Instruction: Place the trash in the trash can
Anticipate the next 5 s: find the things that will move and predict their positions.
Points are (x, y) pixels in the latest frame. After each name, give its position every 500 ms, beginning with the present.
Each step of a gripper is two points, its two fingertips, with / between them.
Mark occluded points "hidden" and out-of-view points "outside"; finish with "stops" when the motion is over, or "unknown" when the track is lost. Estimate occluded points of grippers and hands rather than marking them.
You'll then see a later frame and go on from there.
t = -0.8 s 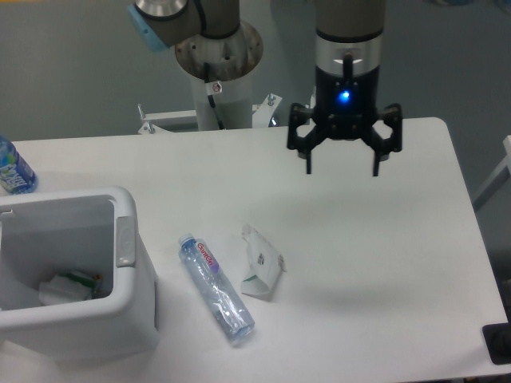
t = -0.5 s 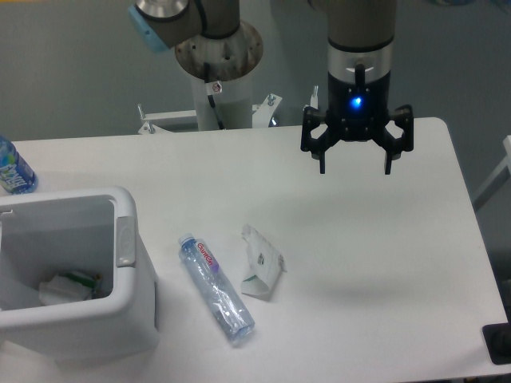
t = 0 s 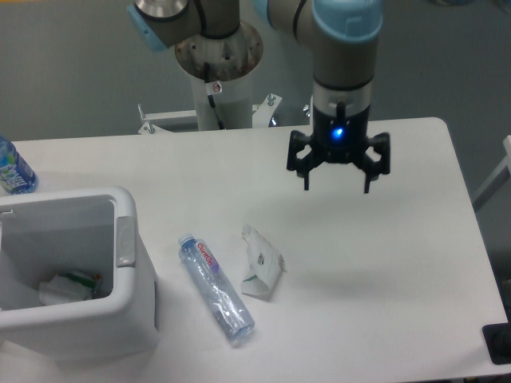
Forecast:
white plastic wrapper: (262, 263) (262, 263) (262, 263) (262, 263) (283, 272) (305, 280) (294, 283) (168, 265) (78, 260) (87, 282) (88, 286)
gripper: (361, 189)/(307, 187) (310, 231)/(262, 226) (281, 248)/(238, 240) (280, 265)/(241, 260) (269, 264)/(269, 264) (302, 267)/(302, 267) (335, 260)/(335, 260) (191, 217)/(191, 217) (101, 232)/(51, 217) (114, 232)/(40, 210) (260, 258)/(198, 258)

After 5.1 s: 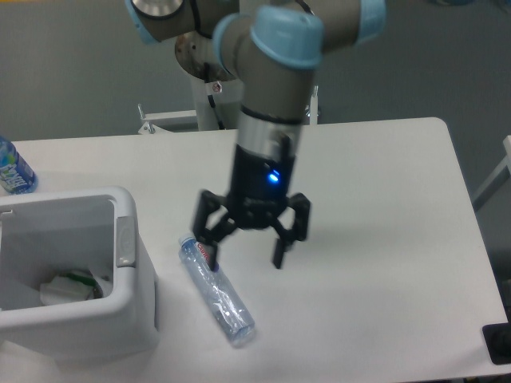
clear plastic bottle: (216, 289) (216, 289) (216, 289) (216, 289) (216, 289) (219, 289) (222, 290) (229, 288) (268, 287) (229, 283) (99, 278)
gripper: (285, 263)/(226, 266) (312, 292)/(264, 305) (282, 313)/(236, 324) (259, 321)/(214, 330) (260, 319)/(216, 329) (254, 320)/(212, 329) (248, 322)/(218, 329) (248, 323)/(220, 329) (323, 340)/(285, 352) (290, 307)/(238, 317) (113, 314)/(51, 314)

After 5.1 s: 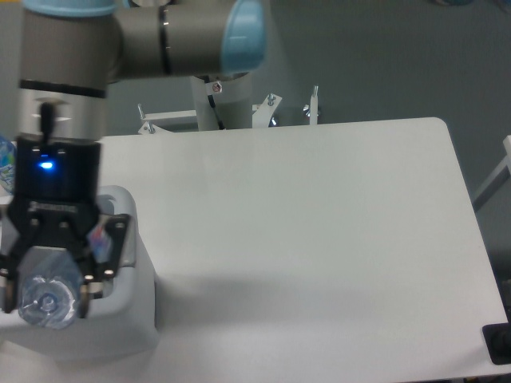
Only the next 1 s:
clear plastic bottle: (65, 278) (86, 282) (91, 281)
gripper: (83, 313)/(13, 310) (79, 298)/outside (313, 274)/(242, 294)

